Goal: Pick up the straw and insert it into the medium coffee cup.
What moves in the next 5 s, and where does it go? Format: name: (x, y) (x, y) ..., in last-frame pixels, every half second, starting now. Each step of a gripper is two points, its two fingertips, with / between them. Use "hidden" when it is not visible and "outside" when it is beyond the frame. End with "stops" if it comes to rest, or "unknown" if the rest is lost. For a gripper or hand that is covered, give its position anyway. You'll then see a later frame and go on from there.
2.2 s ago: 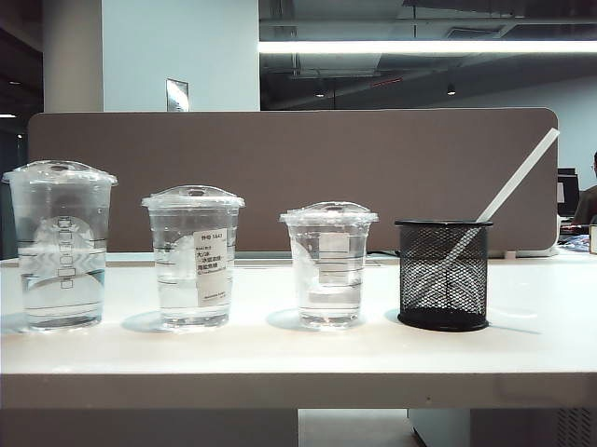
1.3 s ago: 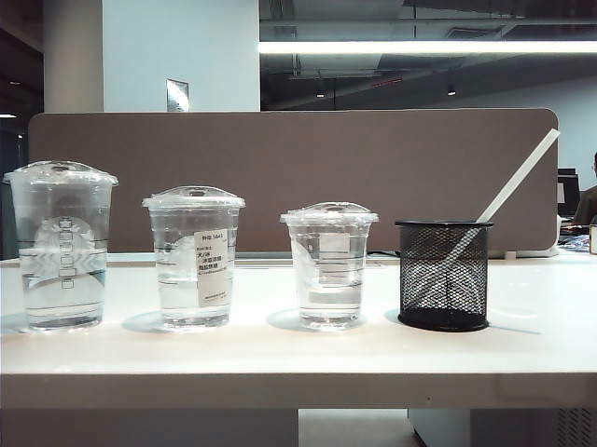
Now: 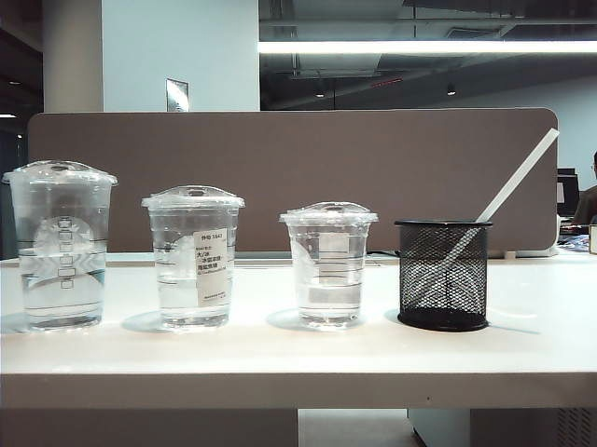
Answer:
white straw: (482, 218) (482, 218) (482, 218) (482, 218) (482, 218) (482, 218) (482, 218) (479, 217) (467, 211) (446, 139) (414, 24)
black mesh pen holder: (443, 275) (443, 275) (443, 275) (443, 275) (443, 275) (443, 275) (443, 275) (439, 274) (430, 273) (430, 274) (424, 274)
robot's right gripper: outside outside outside outside outside (553, 171)/(578, 187) (526, 162)/(564, 187) (505, 154)/(520, 164) (494, 153)/(500, 156) (449, 76)/(454, 79) outside

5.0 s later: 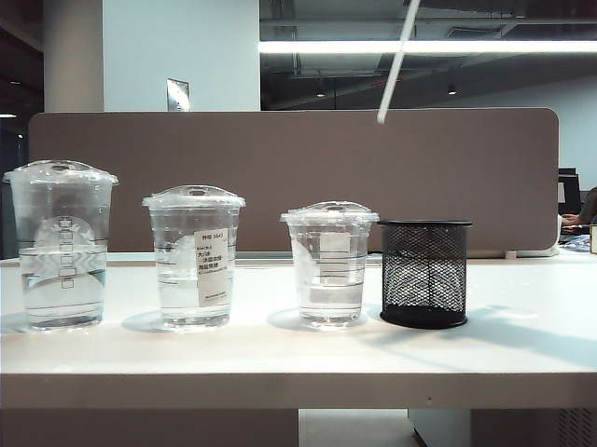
white straw: (411, 13) (304, 11) (242, 44) (223, 72) (210, 137) (194, 210) stops
robot's right gripper: outside outside outside outside (209, 3)/(214, 7) outside/(246, 19) outside outside outside outside outside

